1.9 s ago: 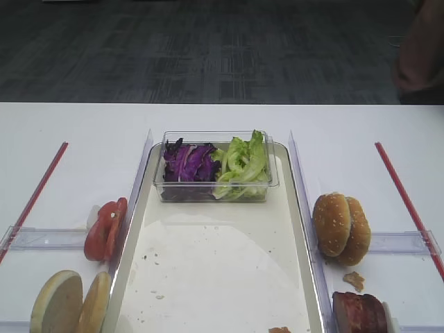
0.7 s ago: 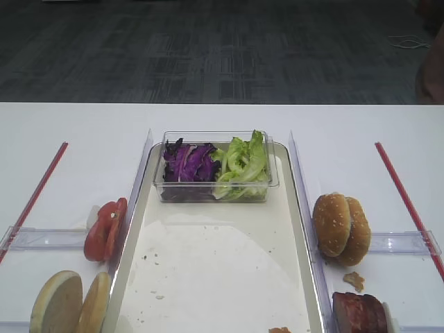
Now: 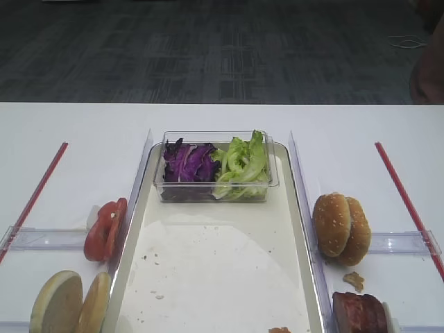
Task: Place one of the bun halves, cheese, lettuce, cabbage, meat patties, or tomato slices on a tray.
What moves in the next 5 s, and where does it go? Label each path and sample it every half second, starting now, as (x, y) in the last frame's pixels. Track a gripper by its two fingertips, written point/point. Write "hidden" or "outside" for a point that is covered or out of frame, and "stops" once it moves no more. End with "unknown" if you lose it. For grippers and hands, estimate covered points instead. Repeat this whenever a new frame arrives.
robot's left gripper: outside outside outside outside outside outside outside outside outside outside outside/(19, 294)

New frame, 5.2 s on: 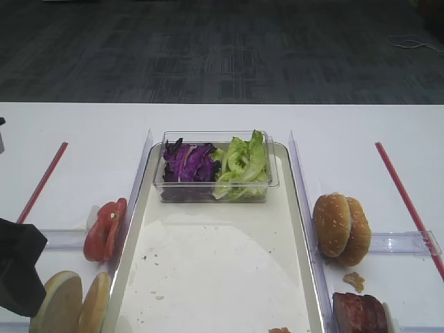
thin bun half with pale cut face: (94, 310) (94, 310) (94, 310) (94, 310) (94, 310) (94, 310) (91, 310) (85, 310) (80, 310) stops
robot's left gripper: outside/(27, 303) (4, 315)/(47, 318) (48, 295)/(81, 297) (76, 290)/(106, 292) (80, 296)/(108, 298) (85, 297)/(112, 299) (83, 297)/(109, 301) (73, 301)/(99, 305) (74, 303)/(91, 306) (74, 303)/(87, 305) (74, 301)/(81, 302)

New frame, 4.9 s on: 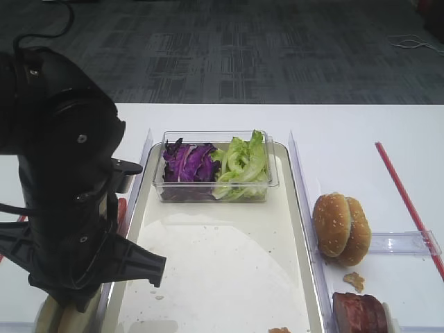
thin bun half with pale cut face: (77, 310) (77, 308) (84, 301) (92, 293) (111, 278) (141, 258) (166, 249) (192, 242) (225, 242) (233, 250) (234, 261)
plain golden bun half: (54, 310) (55, 310) (62, 307) (73, 303) (83, 301) (92, 299) stops
robot's left gripper: (73, 301)/(81, 302) (72, 301)/(80, 303) (89, 280)/(96, 282) (94, 275)/(101, 276) (115, 253)/(122, 254) (128, 244)/(134, 245) (147, 231)/(153, 231) (177, 225)/(183, 223) (213, 224)/(217, 221) (219, 235)/(222, 232) (217, 248)/(220, 246)

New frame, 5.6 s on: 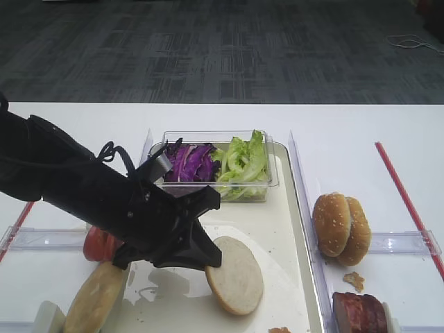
thin bun half with pale cut face: (234, 275) (239, 280) (244, 284) (248, 287) stops
robot's left gripper: (215, 263)/(218, 261) (212, 265)/(221, 259) (209, 267)/(225, 257) (213, 259)/(230, 250) (211, 245)/(229, 238) (170, 246)/(190, 244) (107, 248)/(129, 251) (73, 239)/(109, 247) (51, 228)/(90, 235) outside/(31, 195) outside/(9, 189)

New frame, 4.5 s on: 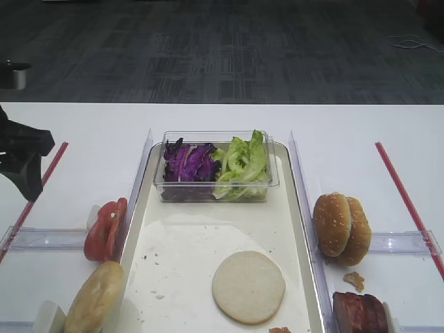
robot's left gripper: outside/(28, 194) outside/(9, 188) outside outside outside outside outside outside outside outside outside

